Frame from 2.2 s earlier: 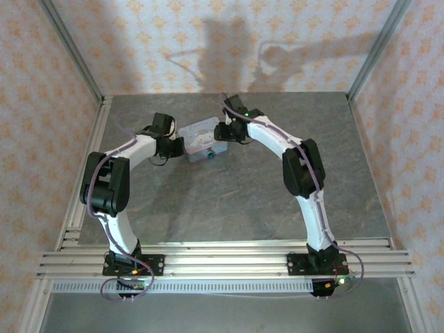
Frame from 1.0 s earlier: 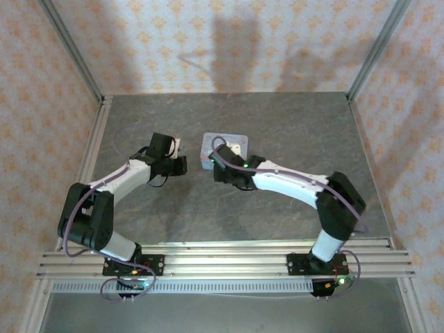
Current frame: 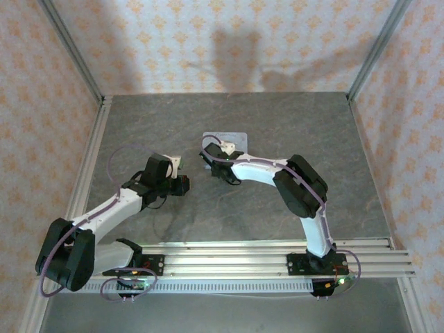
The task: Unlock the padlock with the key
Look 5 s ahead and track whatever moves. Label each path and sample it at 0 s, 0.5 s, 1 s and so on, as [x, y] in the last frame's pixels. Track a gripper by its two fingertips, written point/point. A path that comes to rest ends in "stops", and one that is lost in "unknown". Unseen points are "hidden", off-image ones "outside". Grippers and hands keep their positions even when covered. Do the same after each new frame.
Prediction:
translucent plastic box: [225, 151] [223, 147] [221, 144] [220, 145] [220, 148] [224, 147] [226, 146] [226, 143] stops
robot's right gripper: [219, 168]/[230, 169] [217, 165]/[227, 165] [219, 161]/[220, 161] [216, 164]/[217, 164] [217, 168]/[217, 167] [223, 166]/[230, 165] [219, 162]/[229, 162] [220, 163]/[230, 163] [223, 159]/[223, 159] [221, 161]/[222, 161] [221, 159]/[230, 159]

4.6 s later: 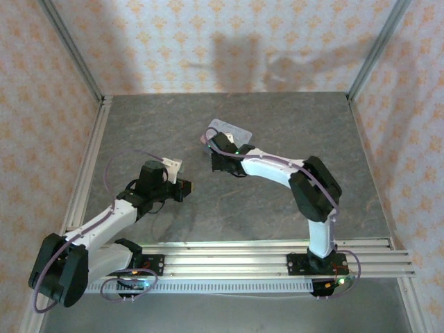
translucent plastic box: [227, 142] [227, 142] [227, 142] [231, 144] [239, 154] [241, 155] [241, 155] [241, 152] [239, 151] [236, 153] [234, 154]
small blue padlock: hidden hidden hidden [224, 158] [241, 171] hidden hidden hidden hidden hidden hidden
robot's left gripper: [192, 185]/[192, 185] [189, 185]/[189, 185] [185, 188]/[185, 188] [184, 189]/[184, 189] [181, 188]/[181, 188] [185, 190]/[186, 190] [188, 189]/[188, 189] [188, 189]/[188, 189] [188, 190]/[188, 190] [191, 189]/[191, 189] [204, 191]/[204, 191]
robot's right gripper: [222, 161]/[222, 161] [216, 157]/[225, 157] [186, 137]/[195, 136] [199, 132]/[206, 131] [207, 154]/[214, 151] [231, 174]/[243, 172] [238, 177]/[250, 177] [237, 171]/[248, 171] [238, 166]/[242, 166] [232, 169]/[235, 168] [230, 171]/[233, 171]

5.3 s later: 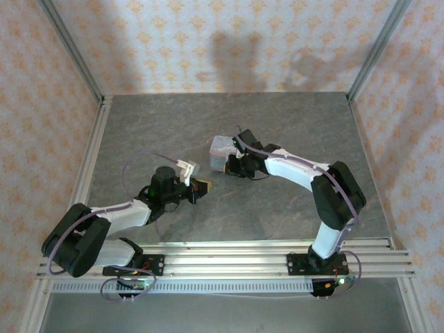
small metal key: [213, 182] [221, 180] [225, 171] stops
robot's left gripper: [211, 184]/[211, 184] [218, 182]/[218, 182] [222, 175]/[223, 175] [224, 175]/[224, 175] [222, 174]/[222, 174] [220, 173]/[220, 173] [222, 176]/[222, 176] stops

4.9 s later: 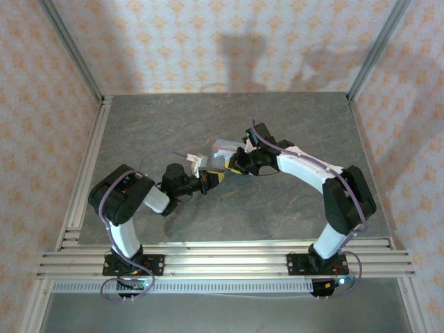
translucent plastic box: [232, 157] [230, 155] [232, 160] [234, 158] [234, 155] [236, 150] [238, 146] [235, 149] [228, 156] [229, 160] [229, 159]
small metal key: [225, 171] [224, 173] [217, 176] [200, 176] [195, 182] [194, 182] [194, 183] [198, 186] [208, 187] [217, 179] [218, 177]
robot's left gripper: [223, 175]/[223, 175] [222, 176]/[222, 176] [215, 178]/[215, 178] [197, 180]/[197, 180] [192, 185]/[192, 185] [192, 186]/[192, 186] [192, 186]/[192, 187] [194, 189]/[194, 189] [206, 190]/[206, 190] [216, 181]/[216, 181] [215, 178]/[215, 178]
robot's right gripper: [229, 167]/[231, 168] [230, 167]/[230, 167] [233, 167]/[234, 167] [222, 182]/[232, 183] [221, 171]/[232, 172] [226, 166]/[236, 168] [232, 165]/[234, 165] [228, 169]/[230, 169] [225, 171]/[226, 171] stops

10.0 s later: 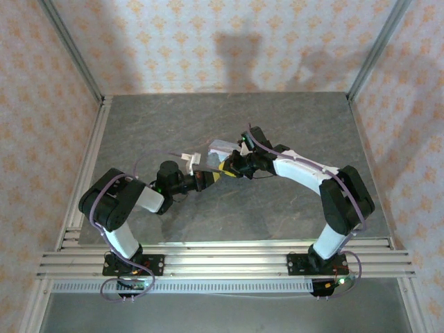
robot's left gripper: [219, 174]/[219, 174] [218, 174]/[218, 174] [218, 174]/[218, 174] [216, 172]/[216, 172] [219, 163]/[220, 163] [216, 170]/[216, 170] [205, 169]/[212, 171] [213, 174]/[218, 175] [217, 175]/[222, 177] [202, 173]/[208, 173] [191, 173]/[197, 172]
robot's right gripper: [223, 171]/[224, 172] [224, 172]/[224, 172] [224, 172]/[224, 172] [222, 172]/[222, 172] [220, 191]/[220, 191] [226, 185]/[226, 186] [225, 186]/[226, 186] [233, 185]/[234, 185] [235, 185]/[235, 185] [219, 175]/[227, 177] [217, 174]/[226, 175]

